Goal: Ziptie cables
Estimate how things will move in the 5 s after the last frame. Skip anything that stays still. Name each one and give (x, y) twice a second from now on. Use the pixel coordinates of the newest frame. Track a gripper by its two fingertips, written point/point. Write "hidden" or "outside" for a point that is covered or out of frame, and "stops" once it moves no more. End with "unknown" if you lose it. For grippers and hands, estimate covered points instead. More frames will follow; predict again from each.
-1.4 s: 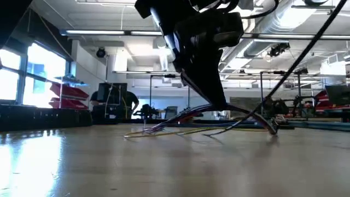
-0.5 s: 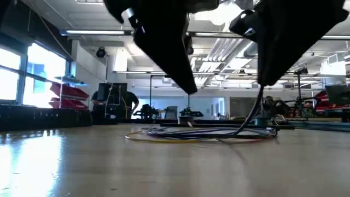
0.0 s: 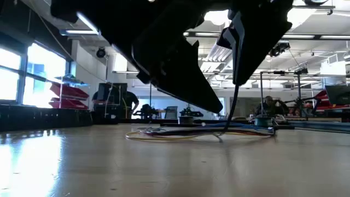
left gripper: (221, 107)/(218, 113) (229, 101)/(226, 107) (237, 95)/(234, 101) (241, 91)/(237, 98) (242, 90)/(238, 97) (243, 95)/(239, 101) (245, 106)/(241, 112) (244, 111)/(239, 117) (243, 113)/(239, 119) (243, 113)/(238, 119) (234, 109)/(230, 114)
right gripper: (234, 83)/(240, 84) (235, 79)/(241, 80) (235, 75)/(241, 76) (240, 67)/(246, 70) (249, 61)/(258, 66) (255, 83)/(268, 79) (217, 119)/(227, 121) (205, 121)/(212, 126) (202, 121)/(208, 127) (200, 123)/(204, 127) (203, 112)/(205, 116)

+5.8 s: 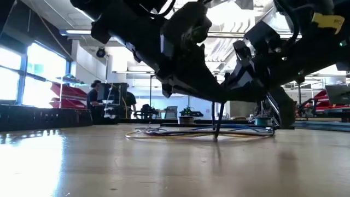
multicolored cable bundle: (200, 132) (202, 125) (200, 129) (199, 131) stops
black zip tie: (218, 116) (212, 97) (211, 102) (211, 104) (212, 105) (212, 105) (211, 105) (212, 105) (211, 106) stops
left gripper: (229, 97)/(225, 103) (210, 67)/(208, 73) (221, 81)/(219, 87) (223, 85)/(221, 91) (222, 84)/(220, 91) (222, 82)/(219, 89) (221, 86)/(218, 92) (221, 83)/(219, 90) (220, 87)/(217, 94) (219, 86)/(217, 93) (214, 89)/(211, 96)
right gripper: (209, 95)/(212, 100) (207, 88)/(209, 92) (199, 88)/(202, 93) (199, 90)/(201, 95) (202, 89)/(205, 94) (202, 90)/(205, 95) (202, 89)/(205, 94) (202, 89)/(205, 94) (203, 89)/(205, 94) (203, 88)/(206, 93) (202, 77)/(205, 83)

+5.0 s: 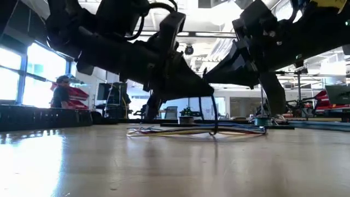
multicolored cable bundle: (197, 130) (197, 131) (197, 131) (197, 131) (197, 131) (196, 131) (194, 131) (188, 131) (185, 131) stops
left gripper: (214, 89)/(211, 96) (214, 91)/(211, 97) (214, 91)/(211, 97) (214, 91)/(211, 97) (214, 91)/(211, 97) (214, 92)/(211, 98) (215, 95)/(212, 101) (221, 97)/(219, 103) (226, 98)/(223, 103) stops
right gripper: (202, 77)/(205, 83) (208, 90)/(212, 95) (209, 59)/(217, 68) (201, 64)/(207, 73) (199, 67)/(203, 75) (205, 68)/(208, 73) (218, 65)/(221, 69) (227, 71)/(230, 80) (225, 81)/(231, 92) (219, 85)/(226, 92) (221, 86)/(226, 90)

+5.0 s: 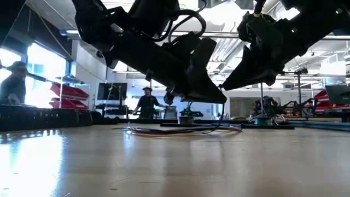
multicolored cable bundle: (183, 131) (183, 131) (183, 131) (183, 131) (183, 131) (182, 130) (180, 129) (179, 130) (180, 130) (180, 128) (179, 124)
black zip tie: (209, 107) (212, 110) (214, 107) (217, 105) (220, 102) (220, 102) (220, 101) (221, 101) (221, 101) (224, 100) (229, 98)
left gripper: (226, 99)/(224, 103) (237, 78)/(229, 87) (236, 79)/(230, 86) (234, 79)/(230, 85) (233, 80)/(231, 84) (230, 84)/(228, 88) (228, 88)/(225, 93) (230, 86)/(228, 90) (231, 85)/(229, 90) (230, 87)/(227, 92) (227, 92)/(225, 95)
right gripper: (221, 86)/(226, 90) (227, 92)/(232, 96) (229, 88)/(233, 92) (230, 83)/(234, 88) (232, 79)/(235, 83) (268, 89)/(273, 93) (305, 100)/(310, 104) (254, 60)/(256, 64) (233, 82)/(236, 86) (231, 84)/(235, 88) outside

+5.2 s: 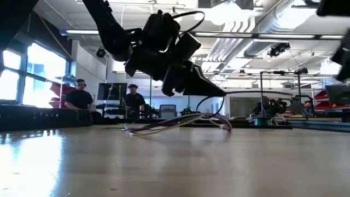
multicolored cable bundle: (179, 122) (183, 122) (184, 123) (184, 126) (185, 130) (186, 134) (186, 134) (186, 134) (186, 134) (186, 131) (186, 126)
black zip tie: (231, 97) (235, 94) (237, 95) (242, 105) (247, 115) (252, 126) (252, 127) (252, 127) (249, 122) (240, 107) (232, 94)
left gripper: (226, 94)/(224, 96) (235, 90)/(232, 92) (235, 90)/(232, 92) (234, 87)/(230, 90) (232, 85)/(227, 88) (231, 83)/(224, 86) (230, 85)/(226, 89) (231, 85)/(228, 89) (231, 86)/(228, 90) (233, 86)/(231, 91) (237, 90)/(234, 94)
right gripper: outside (248, 78)/(250, 89) (241, 83)/(243, 95) (240, 87)/(243, 96) (239, 91)/(242, 97) (238, 95)/(242, 98) (278, 123)/(283, 125) (276, 131)/(282, 134) (262, 125)/(267, 130) (244, 105)/(249, 110) (233, 91)/(238, 96)

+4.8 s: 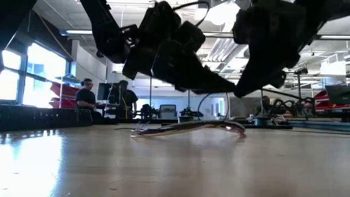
multicolored cable bundle: (186, 127) (186, 125) (186, 127) (188, 116) (186, 116) (184, 120) (184, 121) (184, 121) (182, 124) (176, 129) (175, 129)
black zip tie: (233, 97) (233, 93) (235, 95) (261, 98) (266, 94) (264, 89) (265, 102) (265, 106) (268, 113) (264, 117) (263, 117)
left gripper: (237, 87)/(234, 91) (237, 90)/(234, 95) (236, 88)/(234, 93) (234, 93)/(231, 97) (231, 98)/(228, 102) (229, 102)/(226, 107) (228, 105)/(225, 110) (228, 105)/(225, 110) (227, 108)/(224, 113) (222, 116)/(219, 120) (222, 116)/(219, 120)
right gripper: (234, 92)/(239, 97) (235, 91)/(239, 96) (239, 93)/(243, 98) outside outside (308, 49)/(314, 53) (255, 59)/(258, 62) (233, 102)/(237, 106) (246, 116)/(250, 121) (303, 123)/(308, 128) (303, 69)/(307, 73)

